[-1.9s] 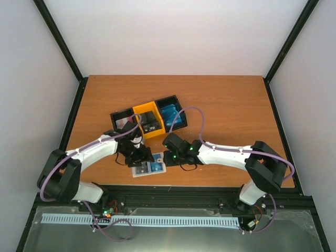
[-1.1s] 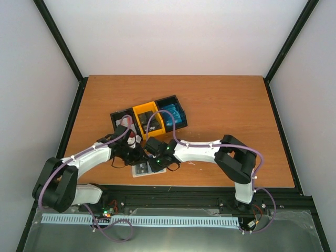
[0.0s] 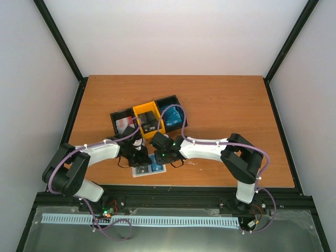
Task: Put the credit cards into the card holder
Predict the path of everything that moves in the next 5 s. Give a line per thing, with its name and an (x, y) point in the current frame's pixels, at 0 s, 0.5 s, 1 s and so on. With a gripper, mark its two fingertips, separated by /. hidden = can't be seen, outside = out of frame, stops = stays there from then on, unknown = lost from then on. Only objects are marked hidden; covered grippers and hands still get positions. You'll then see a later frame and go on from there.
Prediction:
blue credit card: (156, 163) (156, 163) (156, 163) (156, 163) (156, 163) (156, 163) (156, 163) (156, 163) (156, 163) (153, 163) (148, 162)
robot's left gripper: (150, 163)/(152, 163) (150, 163)/(150, 163) (150, 163)/(150, 163) (150, 163)/(150, 163) (150, 163)/(150, 163) (150, 163)/(151, 163) (151, 164)/(151, 163) (151, 164)/(151, 164) (151, 164)/(151, 164) (148, 162)/(149, 162) (140, 153)/(143, 152)
robot's right gripper: (158, 159)/(165, 157) (158, 159)/(163, 158) (157, 160)/(162, 159) (156, 161)/(161, 160) (159, 159)/(164, 159) (158, 160)/(164, 160) (157, 161)/(161, 161) (158, 160)/(163, 159) (154, 161)/(159, 160) (151, 160)/(156, 160) (144, 161)/(149, 160)

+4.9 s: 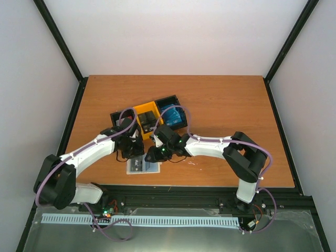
red and white credit card: (125, 125) (125, 125) (125, 125) (125, 127) (126, 130) (127, 131) (127, 132) stops
robot's left gripper: (141, 154)/(144, 153) (129, 143)/(134, 140) (125, 143)/(134, 139) (120, 136)/(133, 131) (126, 130)/(140, 127) (124, 123)/(138, 127) (123, 125)/(135, 132) (126, 127)/(133, 132) (125, 127)/(130, 130) (128, 129)/(131, 131) (129, 130)/(132, 132)
robot's right gripper: (145, 160)/(150, 160) (132, 164)/(140, 162) (135, 161)/(144, 158) (160, 146)/(170, 145) (169, 146)/(179, 147) (169, 134)/(178, 134) (173, 131)/(182, 131) (174, 119)/(182, 119) stops

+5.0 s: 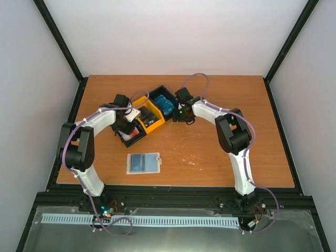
red and white credit card: (130, 132) (130, 131) (131, 130) (131, 130) (132, 128) (133, 124) (138, 113) (148, 99) (151, 95) (153, 92) (154, 93)
robot's left gripper: (129, 130)/(132, 131) (131, 130)/(135, 132) (134, 132)/(138, 134) (135, 133)/(138, 134) (135, 133)/(137, 134) (132, 125)/(132, 125) (137, 107)/(137, 107) (146, 96)/(146, 96) (145, 97)/(147, 97) stops
robot's right gripper: (173, 120)/(181, 120) (173, 120)/(181, 120) (173, 120)/(181, 120) (173, 120)/(181, 120) (173, 120)/(181, 120) (172, 120)/(181, 121) (154, 110)/(163, 111) (152, 102)/(154, 102) (153, 97)/(153, 97) (156, 95)/(156, 95) (157, 95)/(157, 96)

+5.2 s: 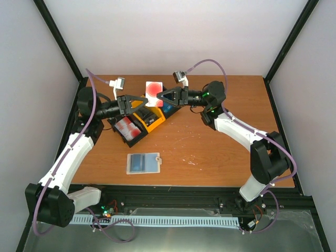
red and white credit card: (154, 94) (154, 94) (154, 95) (152, 96) (152, 99) (159, 96) (165, 98) (168, 104) (169, 109) (168, 110) (155, 137)
red and white credit card: hidden hidden hidden (151, 96) (150, 98) (143, 99) (133, 106) (128, 118) (128, 126) (132, 129) (132, 130)
robot's left gripper: (146, 100)/(147, 100) (146, 100)/(147, 100) (146, 101)/(146, 101) (146, 103)/(146, 103) (146, 105)/(146, 104) (145, 107)/(145, 107) (134, 104)/(134, 104) (124, 127)/(124, 127) (124, 133)/(125, 132) (125, 131)/(130, 130) (130, 139)/(137, 137)
robot's right gripper: (157, 96)/(157, 96) (157, 97)/(157, 97) (157, 97)/(157, 97) (153, 98)/(153, 98) (155, 100)/(155, 100) (156, 103)/(156, 103) (167, 95)/(167, 95) (169, 106)/(169, 106) (170, 111)/(170, 111) (169, 111)/(169, 111) (154, 136)/(155, 136)

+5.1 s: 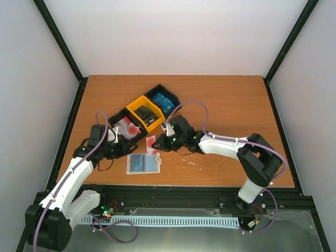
card holder with clear sleeves: (143, 163) (143, 163) (147, 164) (150, 165) stops
red and white credit card: (151, 145) (146, 158) (152, 160) (155, 161) (154, 161) (154, 163) (154, 162) (153, 163) (150, 163) stops
robot's left gripper: (130, 149)/(137, 146) (127, 161)/(135, 154) (131, 163)/(137, 157) (133, 164)/(137, 160) stops
robot's right gripper: (152, 146)/(152, 146) (147, 159)/(147, 159) (152, 161)/(153, 161) (156, 162)/(156, 162) (154, 161)/(155, 161) (155, 164)/(155, 164) (155, 162)/(155, 162) (154, 164)/(154, 164) (152, 164)/(152, 164) (147, 164)/(147, 164) (145, 162)/(150, 164)

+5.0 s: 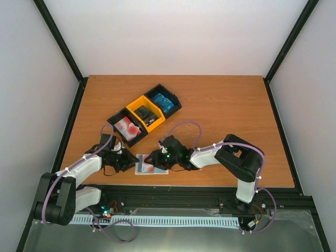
robot's left gripper: (135, 165)/(139, 161) (135, 165)/(140, 161) (135, 165)/(140, 159) (133, 161)/(141, 154) (137, 166)/(144, 158) (140, 165)/(147, 157) (145, 161)/(150, 153) (138, 154)/(145, 146) (131, 164)/(141, 154) (136, 164)/(144, 154) (142, 161)/(148, 151)
robot's right gripper: (145, 161)/(151, 164) (141, 162)/(151, 164) (143, 163)/(154, 162) (155, 156)/(169, 155) (160, 159)/(175, 156) (161, 158)/(173, 156) (158, 158)/(169, 157) (157, 159)/(168, 158) (157, 159)/(167, 157) (155, 159)/(165, 158) (154, 160)/(163, 159)

